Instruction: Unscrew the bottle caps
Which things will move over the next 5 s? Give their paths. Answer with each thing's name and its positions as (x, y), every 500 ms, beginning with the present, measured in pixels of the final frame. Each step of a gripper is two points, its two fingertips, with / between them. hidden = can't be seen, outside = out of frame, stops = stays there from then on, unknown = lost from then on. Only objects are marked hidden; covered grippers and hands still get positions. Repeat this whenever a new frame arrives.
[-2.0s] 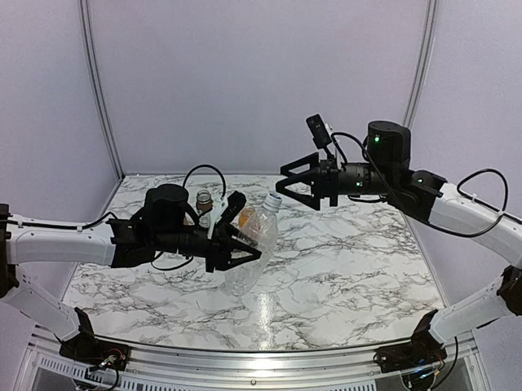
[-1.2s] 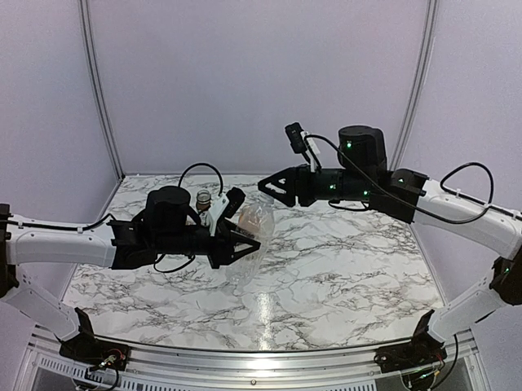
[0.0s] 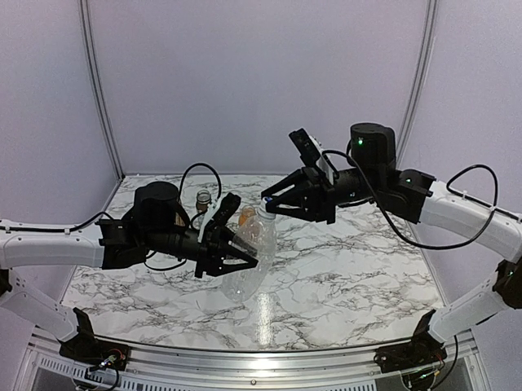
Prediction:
clear plastic bottle: (250, 256) (251, 259) (251, 256) (250, 246) (248, 240) (247, 244) (248, 264) (250, 268) (251, 259) (250, 248) (249, 246)
white and blue bottle cap: (268, 204) (271, 208) (272, 206) (269, 198) (265, 193) (264, 195) (270, 214) (274, 218) (272, 210) (270, 199) (268, 197)
robot's left gripper: (256, 254)/(256, 263) (255, 264)/(253, 273) (256, 254)/(258, 262) (254, 244)/(258, 251) (252, 239)/(257, 246) (250, 238)/(255, 245) (253, 265)/(252, 274) (255, 269)/(253, 277) (256, 257)/(257, 265) (254, 248)/(257, 255) (252, 244)/(256, 251)
robot's right gripper: (267, 206)/(265, 199) (276, 218)/(269, 205) (270, 201)/(271, 185) (260, 185)/(275, 178) (255, 192)/(263, 190) (260, 191)/(263, 189) (272, 221)/(268, 214) (275, 225)/(267, 211) (273, 198)/(274, 181) (259, 190)/(271, 185) (258, 195)/(264, 193)

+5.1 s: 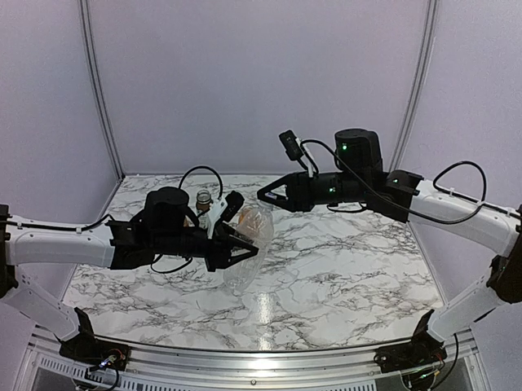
clear plastic bottle: (249, 246) (249, 245) (249, 263) (250, 265) (250, 252) (249, 247) (248, 244) (248, 248) (249, 267) (249, 266) (249, 255)
white and blue bottle cap: (268, 196) (267, 196) (270, 214) (272, 216) (272, 203) (268, 197) (266, 195) (265, 199) (270, 215) (272, 214) (269, 204)
robot's left gripper: (251, 243)/(256, 250) (251, 243)/(256, 250) (255, 263)/(254, 272) (255, 265)/(254, 274) (254, 251)/(257, 259) (252, 244)/(256, 252) (250, 240)/(255, 248) (251, 244)/(255, 253) (254, 269)/(252, 279) (254, 265)/(253, 275) (253, 253)/(255, 262)
robot's right gripper: (258, 195)/(264, 193) (259, 195)/(262, 193) (269, 216)/(265, 209) (271, 222)/(261, 202) (268, 186)/(276, 175) (257, 191)/(269, 188) (258, 195)/(262, 194) (259, 200)/(260, 196) (271, 225)/(266, 218) (272, 231)/(261, 211) (270, 200)/(274, 183)

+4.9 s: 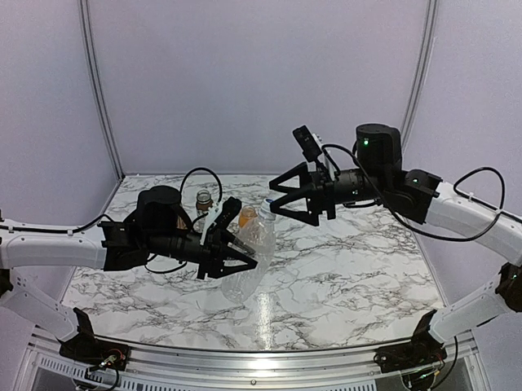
clear plastic bottle: (249, 256) (249, 246) (246, 243) (246, 243) (249, 251) (250, 265) (251, 272) (252, 263) (254, 252) (255, 240) (253, 240)
white and blue bottle cap: (269, 205) (267, 196) (265, 193) (264, 194) (267, 199) (273, 211) (277, 218) (277, 207) (276, 197) (273, 188) (270, 188)
robot's left gripper: (254, 255)/(255, 264) (251, 245)/(255, 254) (249, 241)/(254, 250) (249, 241)/(254, 249) (254, 251)/(255, 261) (255, 272)/(250, 282) (257, 273)/(252, 282) (259, 266)/(256, 276) (260, 250)/(261, 260) (257, 239)/(261, 248) (255, 236)/(259, 245)
robot's right gripper: (271, 207)/(272, 187) (266, 183)/(280, 178) (257, 190)/(268, 187) (256, 194)/(259, 193) (262, 205)/(262, 200) (276, 226)/(270, 218) (280, 228)/(271, 218) (278, 231)/(267, 216) (267, 196)/(269, 182) (265, 179)/(277, 175) (261, 186)/(267, 184)

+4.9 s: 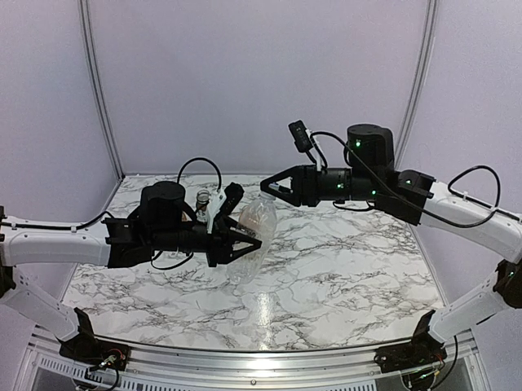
clear plastic bottle: (254, 238) (253, 246) (252, 255) (252, 257) (253, 258) (253, 259) (252, 260) (244, 252) (225, 228) (217, 218) (216, 216)
white and blue bottle cap: (270, 187) (271, 193) (272, 201) (274, 202) (277, 202) (278, 202) (279, 195) (289, 190) (300, 218) (292, 243) (288, 252)
robot's left gripper: (255, 236)/(260, 245) (253, 235)/(258, 244) (258, 255)/(257, 266) (258, 269)/(253, 280) (259, 262)/(256, 273) (259, 259)/(257, 269) (258, 258)/(256, 268) (250, 260)/(249, 270) (226, 226)/(231, 236) (215, 212)/(223, 222) (216, 214)/(224, 224)
robot's right gripper: (261, 186)/(269, 184) (261, 187)/(264, 185) (271, 205)/(269, 200) (281, 220)/(275, 213) (278, 213)/(271, 204) (275, 209)/(271, 202) (276, 205)/(272, 199) (290, 182)/(289, 177) (296, 219)/(300, 217) (291, 251)/(296, 247) (283, 254)/(295, 246)

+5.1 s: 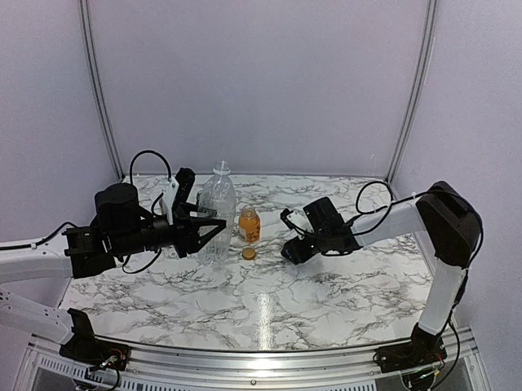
clear plastic bottle: (216, 216) (226, 230) (238, 244) (246, 253) (246, 252) (246, 251) (268, 234) (286, 220) (292, 218) stops
robot's left gripper: (215, 214)/(224, 224) (221, 222)/(230, 232) (241, 242)/(246, 254) (249, 249)/(253, 261) (249, 248)/(254, 260) (248, 246)/(254, 259) (233, 228)/(252, 251) (204, 210)/(227, 228) (198, 211)/(224, 227) (198, 211)/(224, 227) (194, 209)/(222, 225)
robot's right gripper: (282, 253)/(296, 245) (281, 211)/(296, 195) (272, 190)/(280, 174) (258, 210)/(263, 201) (257, 214)/(261, 207) (258, 213)/(259, 209) (264, 208)/(266, 204) (296, 183)/(302, 181) (293, 191)/(299, 188) (291, 190)/(297, 187) (283, 192)/(302, 184)

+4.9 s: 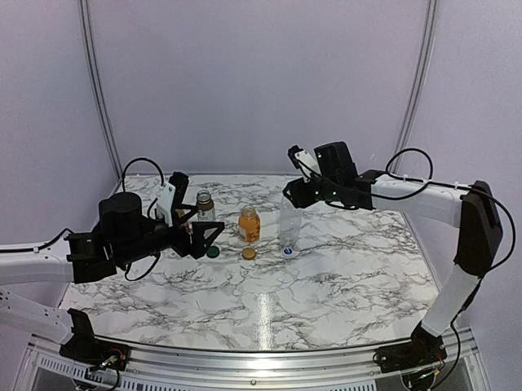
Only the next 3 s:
robot's left gripper: (196, 209)/(223, 225) (175, 205)/(205, 216) (138, 196)/(170, 200) (123, 200)/(155, 200) (126, 209)/(158, 210) (112, 207)/(143, 206) (113, 207)/(144, 206)
robot's right gripper: (285, 192)/(301, 185) (286, 186)/(313, 175) (319, 185)/(348, 174) (336, 197)/(368, 188) (339, 207)/(370, 198) (347, 203)/(378, 196) (350, 201)/(381, 194)

